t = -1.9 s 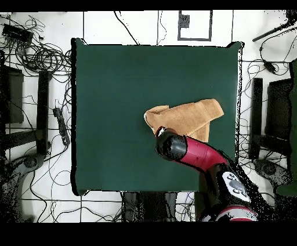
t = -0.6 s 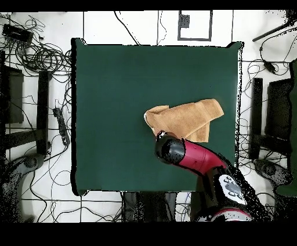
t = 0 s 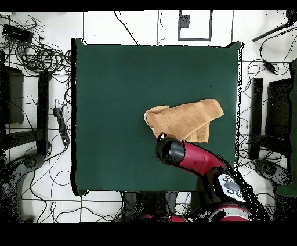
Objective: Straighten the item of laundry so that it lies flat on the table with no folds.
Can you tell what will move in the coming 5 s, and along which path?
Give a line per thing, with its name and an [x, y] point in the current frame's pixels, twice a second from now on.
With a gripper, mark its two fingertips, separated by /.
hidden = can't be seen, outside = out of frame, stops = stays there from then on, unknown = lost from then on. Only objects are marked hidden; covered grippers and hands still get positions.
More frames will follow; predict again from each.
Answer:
tan towel: [183, 122] [183, 122] [183, 122] [183, 123] [183, 123] [183, 122] [183, 122] [183, 121] [183, 119] [183, 116] [184, 113]
gripper: [166, 139]/[174, 143] [165, 142]/[172, 146] [168, 142]/[170, 143] [169, 143]/[169, 143] [169, 142]/[169, 142] [171, 144]/[171, 144] [173, 141]/[173, 141] [173, 139]/[173, 139] [170, 125]/[170, 125] [171, 107]/[171, 107] [174, 97]/[174, 97]

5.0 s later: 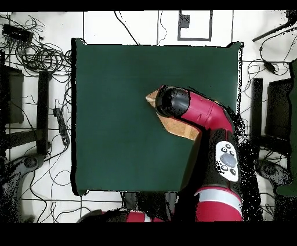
tan towel: [184, 112] [184, 108] [185, 104] [186, 101] [186, 99] [186, 97] [186, 95] [187, 92] stops
gripper: [174, 96]/[174, 96] [176, 87]/[176, 87] [175, 82]/[175, 82] [175, 78]/[175, 78] [174, 72]/[174, 72] [173, 69]/[173, 69] [176, 65]/[176, 65] [182, 64]/[187, 67] [181, 64]/[188, 70] [172, 58]/[180, 63] [168, 26]/[177, 32]

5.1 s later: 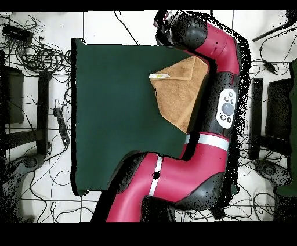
gripper: [170, 14]/[178, 21] [176, 4]/[185, 11] [168, 34]/[177, 39] [166, 47]/[175, 52] [171, 48]/[180, 53] [172, 56]/[181, 61] [178, 59]/[186, 64] [183, 57]/[192, 62] [183, 60]/[191, 65] [183, 63]/[191, 68] [183, 69]/[190, 74]

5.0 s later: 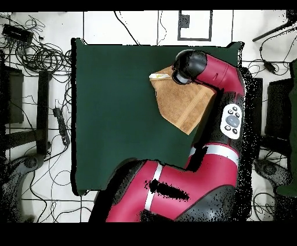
gripper: [183, 69]/[190, 74] [182, 72]/[190, 77] [183, 70]/[191, 75] [182, 73]/[190, 78] [183, 73]/[190, 78] [187, 76]/[187, 76] [187, 75]/[187, 75] [185, 77]/[185, 77] [182, 86]/[182, 86] [183, 83]/[183, 83] [183, 82]/[183, 82]

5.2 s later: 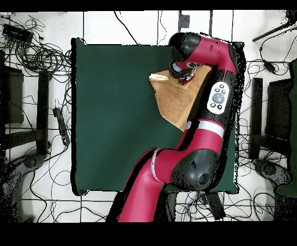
tan towel: [187, 92] [186, 90] [184, 86] [183, 81] stops
gripper: [183, 82]/[183, 82] [180, 75]/[180, 75] [175, 53]/[175, 53] [171, 36]/[172, 37] [168, 31]/[172, 39] [165, 29]/[169, 36] [167, 22]/[172, 30] [179, 6]/[185, 16] [187, 7]/[194, 16] [183, 45]/[190, 53] [183, 58]/[190, 64]

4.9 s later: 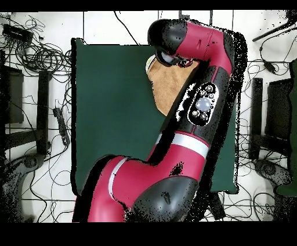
gripper: [182, 56]/[189, 63] [186, 57]/[193, 64] [187, 58]/[194, 65] [187, 63]/[193, 70] [183, 70]/[189, 77] [176, 79]/[182, 86] [175, 78]/[181, 85] [176, 77]/[183, 84] [179, 77]/[185, 84] [185, 79]/[191, 85] [186, 80]/[192, 86]

